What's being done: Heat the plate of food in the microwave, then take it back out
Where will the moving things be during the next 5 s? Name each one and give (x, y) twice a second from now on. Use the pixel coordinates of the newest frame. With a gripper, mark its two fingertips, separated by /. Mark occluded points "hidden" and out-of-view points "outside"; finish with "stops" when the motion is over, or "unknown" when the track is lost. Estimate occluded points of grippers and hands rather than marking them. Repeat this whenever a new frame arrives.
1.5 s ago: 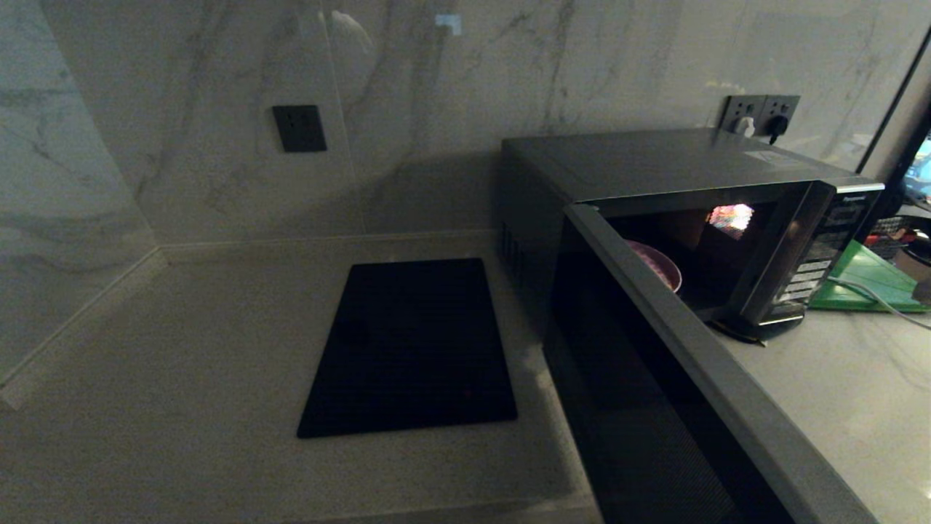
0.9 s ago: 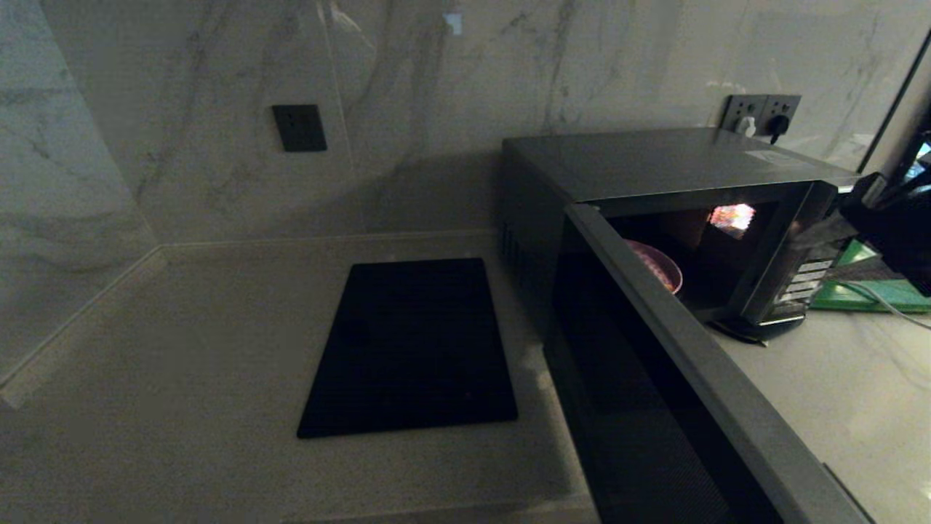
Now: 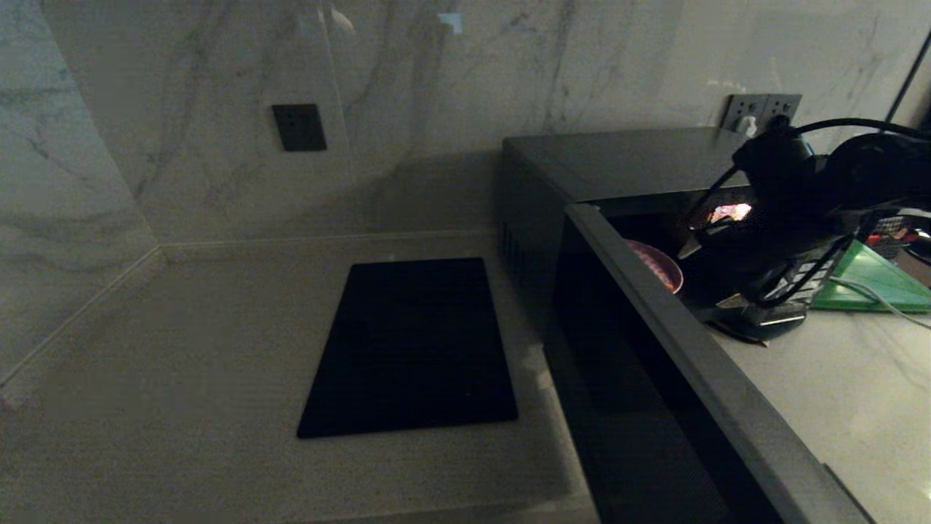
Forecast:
robot's right gripper: (688, 259)/(726, 305) (673, 276)/(712, 321) (668, 282)/(706, 328) (669, 283)/(706, 330) (680, 274)/(712, 325) (689, 293)/(707, 317) (697, 294)/(698, 295) (685, 282)/(698, 298) (673, 280)/(702, 312) (666, 285)/(701, 321) (660, 289)/(698, 325)

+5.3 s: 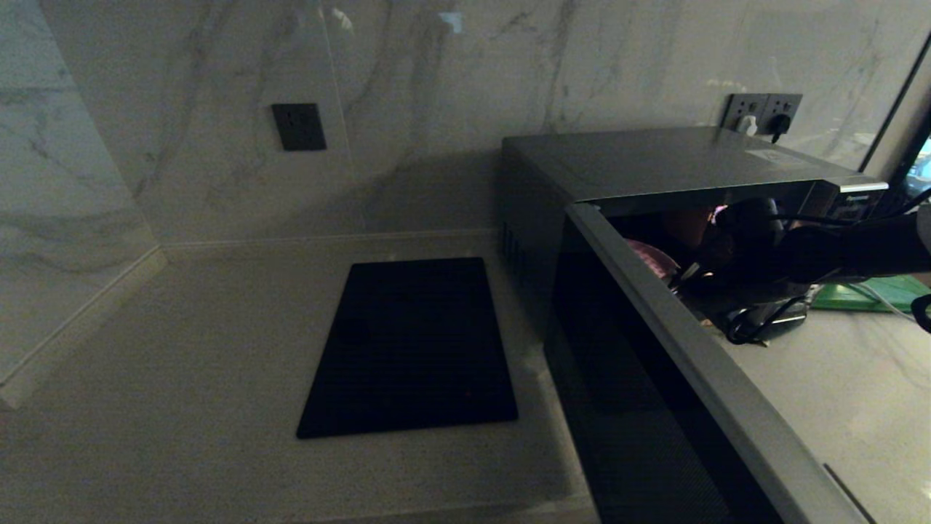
robot's right gripper: (657, 291)/(697, 328) (660, 297)/(703, 333) (672, 296)/(719, 331) (676, 297)/(724, 332) (683, 301)/(734, 336) (685, 298)/(736, 335) (673, 296)/(720, 334) stops

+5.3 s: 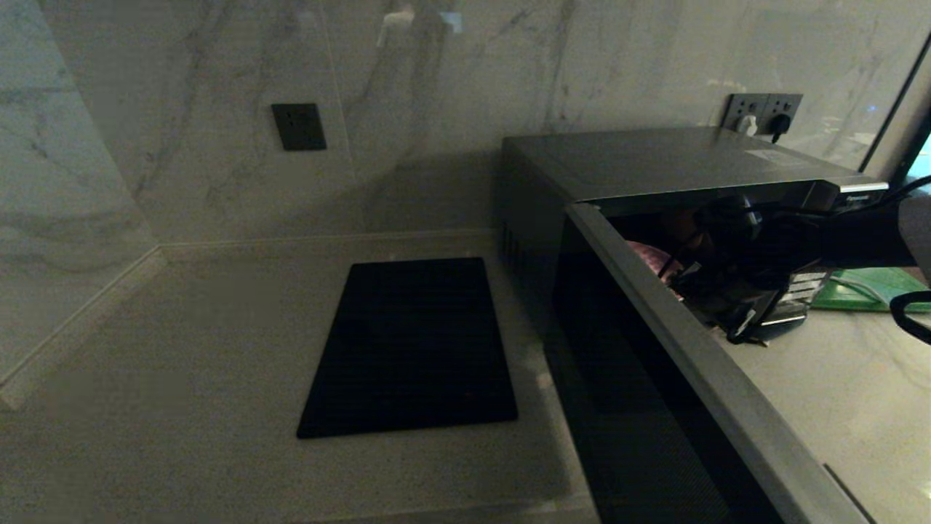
purple plate of fries: (634, 274) (634, 274) (638, 276) (643, 279) (648, 281) (657, 281) (674, 284) (717, 304) (803, 323) (909, 362) hidden
robot's right gripper: (668, 295)/(714, 333) (675, 304)/(705, 329) (691, 311)/(692, 312) (695, 307)/(696, 308) (702, 308)/(703, 309) (709, 303)/(711, 304) (730, 309)/(731, 310) (784, 333)/(786, 335) (885, 363)/(888, 365) outside outside

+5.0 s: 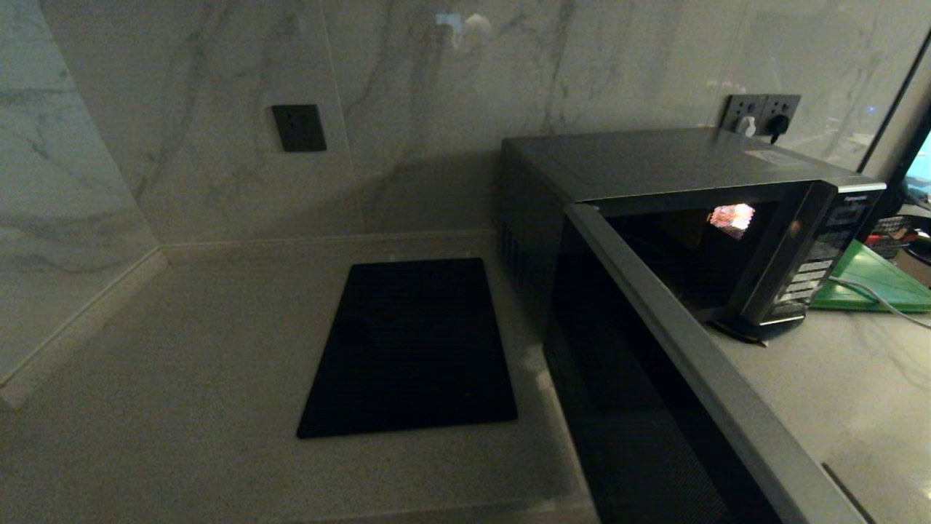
robot's right gripper: outside outside outside outside outside outside outside outside outside outside (876, 238)/(877, 239)

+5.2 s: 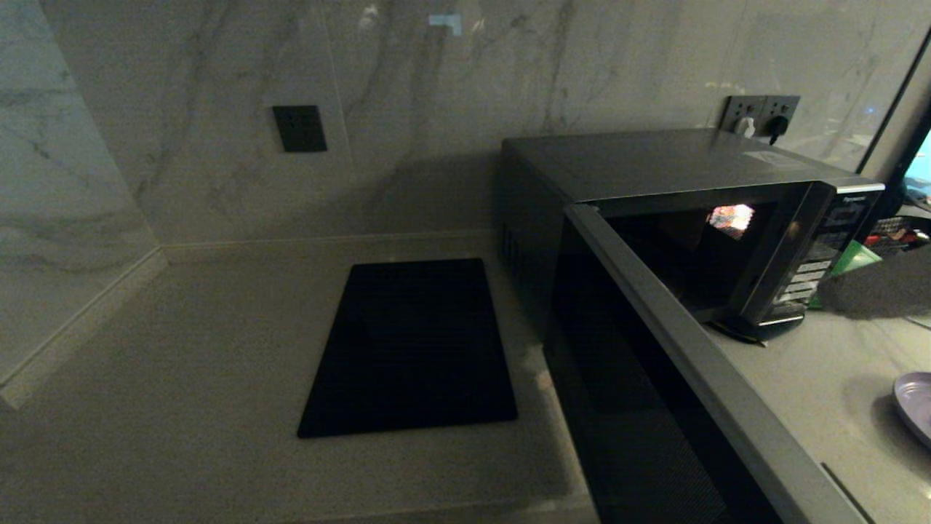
black glass microwave door: (684, 419) (684, 419) (684, 419) (684, 419) (695, 415) (706, 410) (730, 395) (747, 372) (746, 337) (719, 300) (696, 276)
robot's right gripper: (836, 296)/(837, 297) (759, 388)/(761, 387) (713, 424)/(715, 423) (705, 446)/(708, 446) (708, 449)/(711, 448) (736, 432)/(739, 432) (784, 395)/(787, 396) (808, 350)/(811, 351) (776, 295)/(779, 296) (752, 262)/(754, 263) (768, 220)/(770, 221)

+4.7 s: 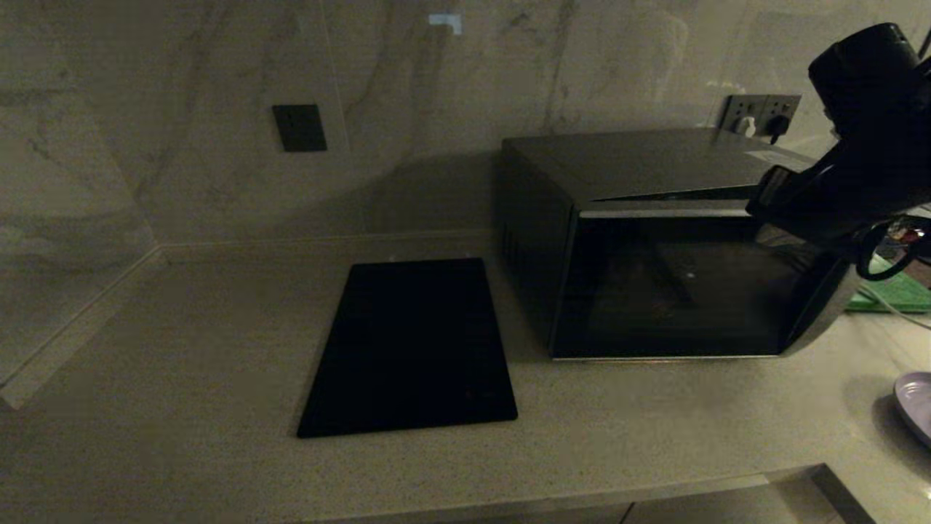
black glass microwave door: (707, 282) (691, 274) (684, 271) (683, 271) (685, 271) (686, 271) (687, 271) (687, 271) (680, 269) (673, 266) (666, 263)
robot's right gripper: (765, 242)/(767, 243) (756, 208)/(757, 209) (741, 203)/(742, 204) (757, 206)/(759, 207) (702, 244)/(703, 245) (650, 250)/(651, 250) (617, 240)/(619, 240) (607, 232)/(609, 233) (595, 221)/(597, 221) (590, 215)/(591, 216) (592, 211)/(594, 212)

